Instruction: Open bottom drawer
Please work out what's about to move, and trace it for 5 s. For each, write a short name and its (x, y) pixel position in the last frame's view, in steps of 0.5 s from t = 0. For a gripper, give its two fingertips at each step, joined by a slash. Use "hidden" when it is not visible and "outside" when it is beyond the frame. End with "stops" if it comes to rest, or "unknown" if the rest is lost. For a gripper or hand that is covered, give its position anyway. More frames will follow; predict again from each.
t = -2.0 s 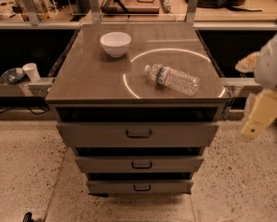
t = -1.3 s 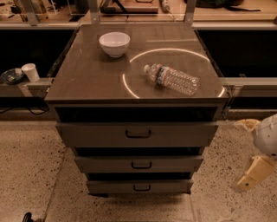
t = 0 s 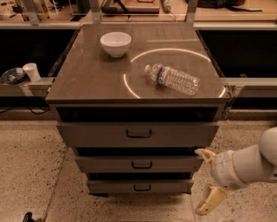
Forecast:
white robot gripper with tan fingers: (195, 151)/(198, 213) (189, 151)/(192, 209) (184, 161)/(188, 216) (179, 170)/(184, 220) (175, 170)/(181, 220) (172, 171)/(179, 220) (171, 178)/(181, 220) (169, 184)/(183, 220) (166, 188)/(178, 220) (166, 184)/(172, 220) (167, 181)/(170, 219)

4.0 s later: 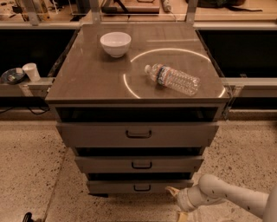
gray drawer with black handle: (140, 183) (140, 183) (140, 183) (140, 183) (140, 183) (140, 184) (140, 186) (140, 190) (140, 192) stops
white robot gripper with tan fingers: (166, 188)/(178, 220) (166, 184)/(172, 220) (167, 181)/(170, 219) (168, 178)/(170, 215) (169, 177)/(169, 211) (169, 178)/(168, 206) (168, 182)/(167, 205) (168, 188)/(168, 211) (170, 189)/(172, 216) (171, 189)/(177, 219) (172, 189)/(182, 220)

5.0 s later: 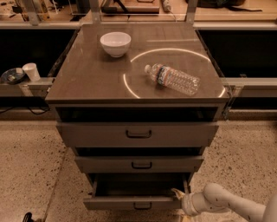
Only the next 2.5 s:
gray drawer with black handle: (140, 193) (140, 194) (140, 196) (140, 198) (140, 200) (140, 202)
white robot gripper with tan fingers: (172, 189)/(182, 220) (171, 195)/(178, 220) (170, 201)/(173, 220) (170, 204)/(172, 219) (171, 202)/(176, 220) (171, 200)/(180, 220)

